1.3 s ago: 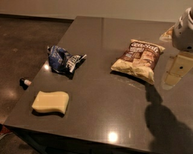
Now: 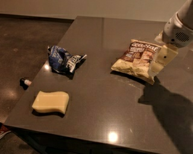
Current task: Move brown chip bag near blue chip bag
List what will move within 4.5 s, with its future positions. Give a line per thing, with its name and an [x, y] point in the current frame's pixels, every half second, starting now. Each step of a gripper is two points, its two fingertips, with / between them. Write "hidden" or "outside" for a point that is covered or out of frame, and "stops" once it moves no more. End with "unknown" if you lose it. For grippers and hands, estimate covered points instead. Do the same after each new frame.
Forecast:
brown chip bag: [139, 61] [139, 61] [139, 61] [139, 61] [138, 59] [135, 55] [129, 47] [123, 39] [116, 35] [105, 38]
robot gripper: [151, 75]/[156, 40] [147, 76]/[153, 44] [144, 78]/[149, 49] [141, 79]/[145, 52] [138, 76]/[141, 60] [134, 70]/[136, 62] [128, 58]/[130, 52] [122, 45]/[124, 41] [115, 40]/[117, 37] [104, 42]/[107, 39]

